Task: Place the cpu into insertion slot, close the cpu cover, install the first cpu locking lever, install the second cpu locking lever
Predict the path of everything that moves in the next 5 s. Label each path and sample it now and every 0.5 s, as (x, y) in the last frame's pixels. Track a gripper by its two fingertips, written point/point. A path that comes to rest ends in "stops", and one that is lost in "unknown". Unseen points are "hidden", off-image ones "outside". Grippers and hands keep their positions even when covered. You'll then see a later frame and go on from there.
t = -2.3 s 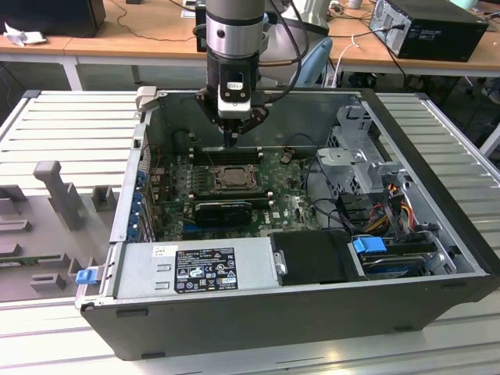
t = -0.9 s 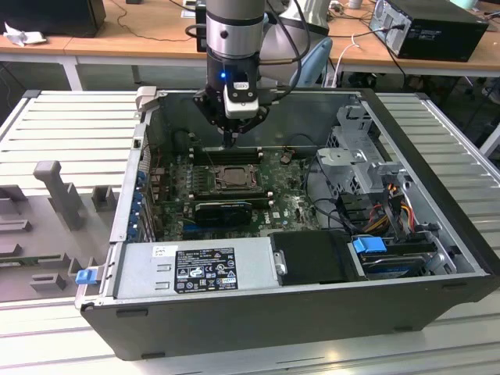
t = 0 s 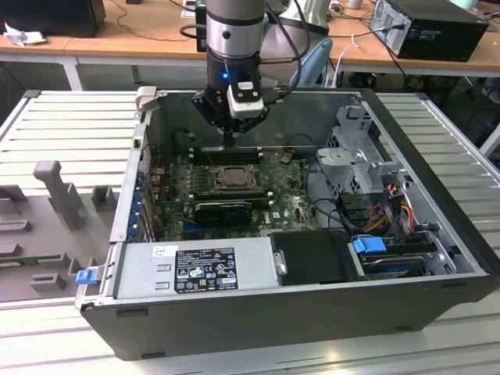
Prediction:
gripper: (229, 147)/(228, 147) (228, 148)/(228, 148) (228, 148)/(227, 148) (227, 148)/(227, 148) (227, 148)/(227, 148) (227, 148)/(226, 148) (226, 148)/(225, 148) (214, 149)/(214, 149) (210, 151)/(210, 151) (202, 154)/(202, 154) (192, 156)/(191, 156)

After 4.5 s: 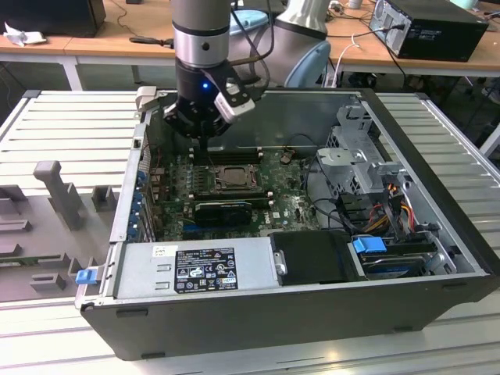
metal CPU locking lever: (209, 156) (209, 156) (209, 156) (209, 156) (209, 156) (211, 155) (212, 155) (214, 155) (216, 155) (219, 156) (223, 157)
gripper: (202, 154)/(202, 154) (192, 156)/(191, 156) (191, 155)/(191, 155) (193, 151)/(192, 152) (198, 149)/(198, 149) (202, 149)/(202, 149) (205, 149)/(205, 149) (208, 149)/(207, 149) (210, 149)/(210, 149) (212, 149)/(212, 149) (214, 149)/(214, 149)

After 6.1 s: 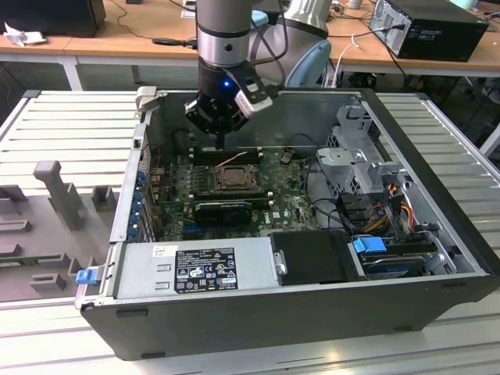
gripper: (220, 149)/(219, 149) (222, 149)/(222, 149) (225, 149)/(225, 149) (225, 151)/(225, 151) (226, 154)/(226, 154) (228, 153)/(228, 153) (230, 154)/(230, 154) (233, 155)/(233, 155) (238, 157)/(237, 157) stops

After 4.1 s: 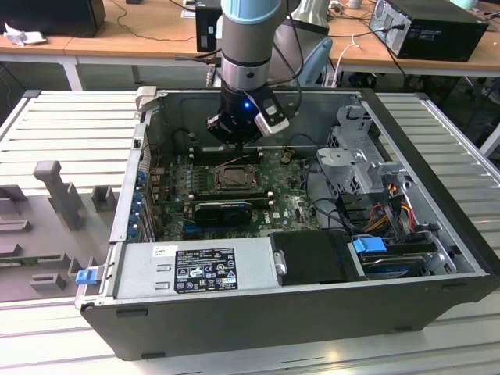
gripper: (238, 157)/(237, 157) (238, 159)/(238, 159) (240, 159)/(239, 159) (240, 161)/(240, 161) (241, 164)/(241, 164) (241, 165)/(241, 165) (241, 167)/(241, 167) (242, 166)/(241, 166) (242, 158)/(242, 158) stops

